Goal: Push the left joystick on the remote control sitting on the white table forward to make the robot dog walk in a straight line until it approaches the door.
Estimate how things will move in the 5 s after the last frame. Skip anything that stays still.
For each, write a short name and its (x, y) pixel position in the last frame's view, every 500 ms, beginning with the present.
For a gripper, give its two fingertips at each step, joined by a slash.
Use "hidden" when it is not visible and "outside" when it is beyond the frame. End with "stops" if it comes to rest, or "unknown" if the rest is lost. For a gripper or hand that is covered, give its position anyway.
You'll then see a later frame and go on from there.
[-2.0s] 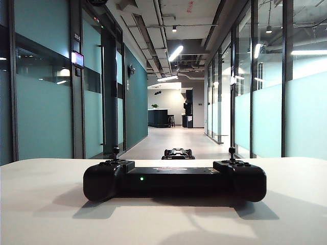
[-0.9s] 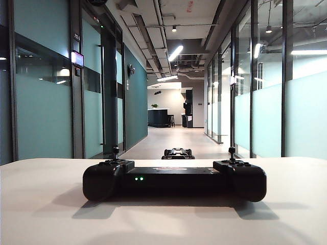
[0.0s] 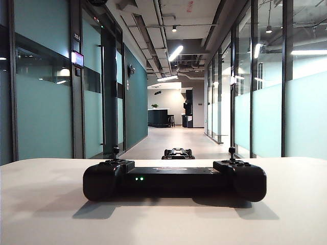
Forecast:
black remote control: (175, 181) (175, 181) (175, 181) (175, 181) (175, 181) (175, 181) (175, 181) (179, 182) (178, 177) (200, 174) (201, 174)
robot's left gripper: outside (58, 23)/(58, 23) (89, 53)/(89, 53) (92, 50)/(92, 50) (95, 48)/(95, 48) (95, 47)/(95, 47) (96, 47)/(96, 47) (96, 47)/(96, 47) (97, 46)/(97, 46) (97, 46)/(97, 46) (123, 95)/(123, 95)
robot's right gripper: outside (279, 49)/(279, 49) (257, 73)/(258, 73) (238, 115)/(255, 121) (226, 144)/(279, 152) (220, 173)/(272, 178) (216, 192)/(269, 195) (226, 192)/(258, 194) (231, 192)/(257, 195) (254, 185)/(282, 185) (252, 185)/(281, 186)

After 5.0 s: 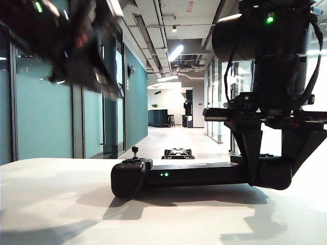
black robot dog: (178, 155) (178, 155) (178, 155) (178, 155) (178, 155) (178, 155) (178, 155) (178, 155) (177, 153) (178, 150) (178, 146)
robot's left gripper: (124, 99)/(124, 99) (136, 110)/(136, 110) (136, 149)/(136, 149) (143, 157)/(143, 157) (145, 153)/(145, 153) (147, 155)/(147, 155) (149, 154)/(149, 154) (151, 157)/(151, 157) stops
robot's right gripper: (252, 185)/(281, 186) (249, 193)/(278, 194) (247, 193)/(276, 195) stops

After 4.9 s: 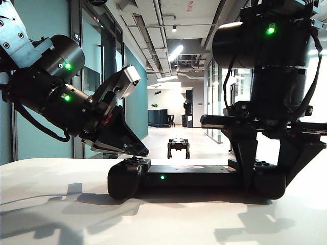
black robot dog: (178, 147) (179, 144) (180, 141) (181, 139) stops
robot's left gripper: (151, 159)/(151, 159) (151, 159)/(151, 159) (151, 159)/(151, 159) (150, 129)/(150, 129) (120, 27)/(120, 27) outside outside (50, 0)/(50, 0) (20, 29)/(20, 29) outside outside
robot's right gripper: (247, 193)/(276, 195) (247, 193)/(276, 195) (247, 193)/(276, 195) (247, 193)/(276, 195) (243, 195)/(279, 197) (245, 174)/(286, 173) (270, 102)/(270, 102) (262, 70)/(263, 70) (256, 69)/(256, 69) (263, 78)/(264, 78) (268, 55)/(268, 55)

